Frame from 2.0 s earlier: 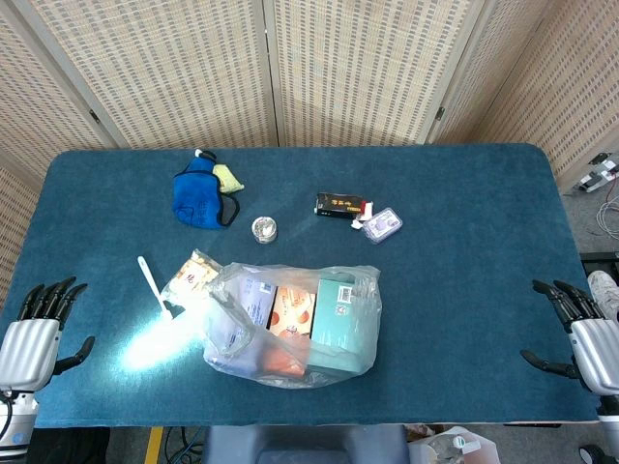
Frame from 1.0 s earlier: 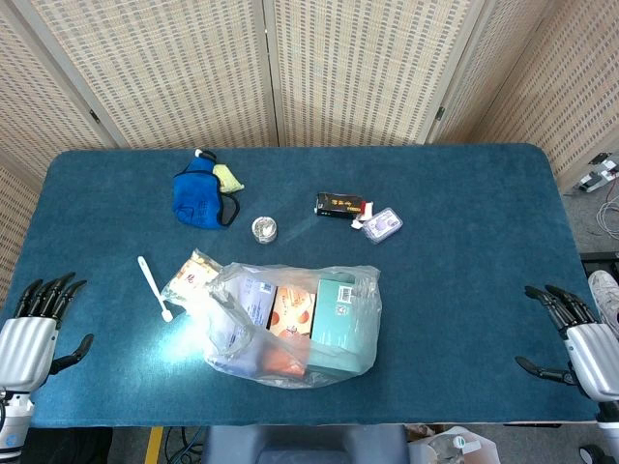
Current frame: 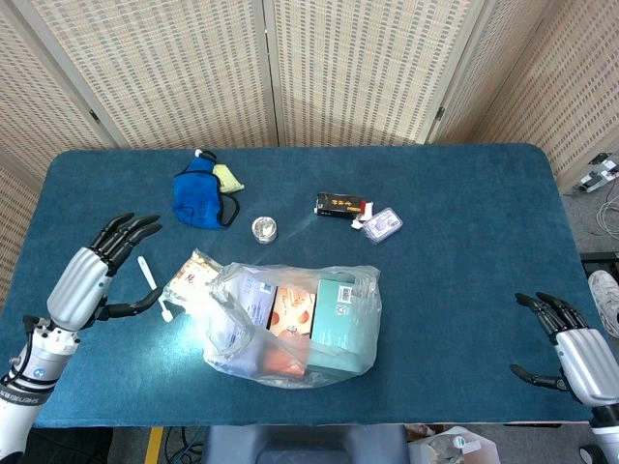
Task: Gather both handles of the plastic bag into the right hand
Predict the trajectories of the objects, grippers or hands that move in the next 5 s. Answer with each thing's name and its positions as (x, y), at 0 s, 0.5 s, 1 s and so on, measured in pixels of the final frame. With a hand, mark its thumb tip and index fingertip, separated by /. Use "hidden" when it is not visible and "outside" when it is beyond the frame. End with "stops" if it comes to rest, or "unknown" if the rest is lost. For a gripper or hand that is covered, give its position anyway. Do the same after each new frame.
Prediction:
clear plastic bag with boxes: (293, 325) (293, 325) (293, 325) (291, 325) (288, 326) (289, 326) (289, 325) (288, 324) (285, 324) (280, 324) (275, 327)
left robot hand: (161, 289)/(161, 226) (214, 301)/(228, 240) (237, 283)/(251, 232) (227, 274)/(239, 227) (223, 275)/(234, 227) (227, 278)/(239, 232) (228, 279)/(240, 233) (225, 277)/(236, 231) (220, 276)/(231, 229) (215, 272)/(226, 224) (223, 276)/(234, 224)
right robot hand: (511, 366)/(516, 301) (513, 367)/(519, 302) (507, 366)/(512, 301) (474, 368)/(470, 300) (430, 382)/(411, 299) (385, 393)/(360, 299) (350, 388)/(316, 302) (324, 381)/(290, 317) (320, 365)/(297, 333) (341, 376)/(328, 345) (327, 407)/(285, 330)

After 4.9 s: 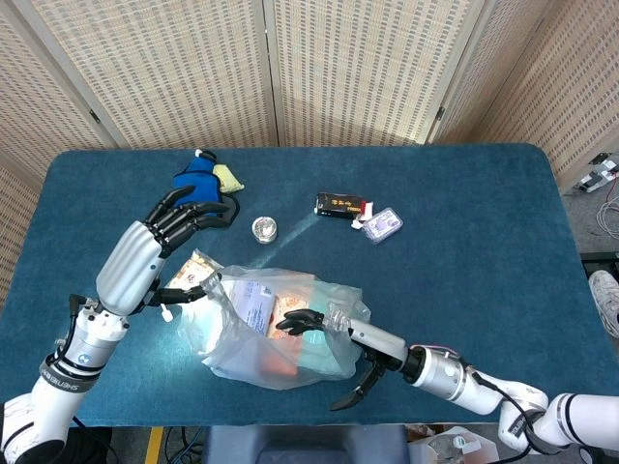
left robot hand: (220, 276)/(230, 224) (235, 279)/(249, 224) (254, 285)/(274, 228) (261, 287)/(281, 228) (256, 282)/(274, 218) (259, 281)/(277, 213) (269, 282)/(289, 213) (278, 283)/(300, 215) (286, 285)/(308, 219) (289, 282)/(311, 218) (288, 281)/(308, 211)
right robot hand: (331, 409)/(288, 333) (314, 399)/(272, 322) (296, 395)/(255, 319) (300, 388)/(261, 312) (308, 385)/(261, 304) (308, 388)/(256, 303) (298, 387)/(247, 303) (289, 389)/(235, 306) (277, 389)/(222, 314) (268, 378)/(231, 335) (263, 364)/(252, 340)

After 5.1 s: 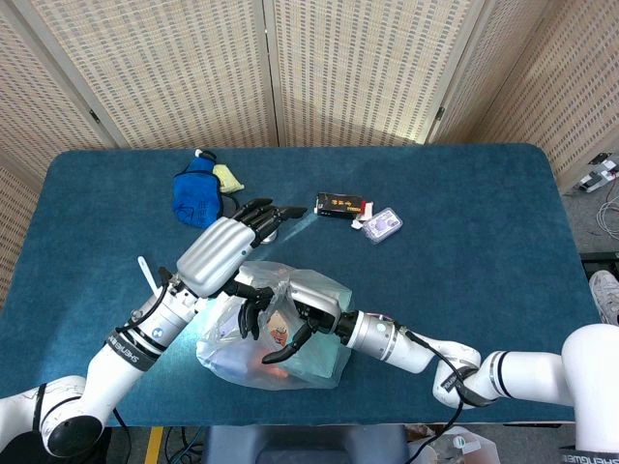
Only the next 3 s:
clear plastic bag with boxes: (276, 327) (277, 326) (276, 323) (280, 313) (285, 302) (271, 293) (263, 291)
left robot hand: (287, 281)/(307, 210) (261, 259)/(270, 190) (200, 247)/(203, 168) (153, 260)/(151, 184) (127, 284)/(125, 214) (118, 292)/(114, 223) (118, 296)/(114, 227)
right robot hand: (262, 362)/(256, 339) (269, 348)/(283, 331) (274, 330)/(288, 320) (278, 299)/(285, 297) (264, 278)/(278, 284) (244, 266)/(261, 276) (235, 260)/(252, 271)

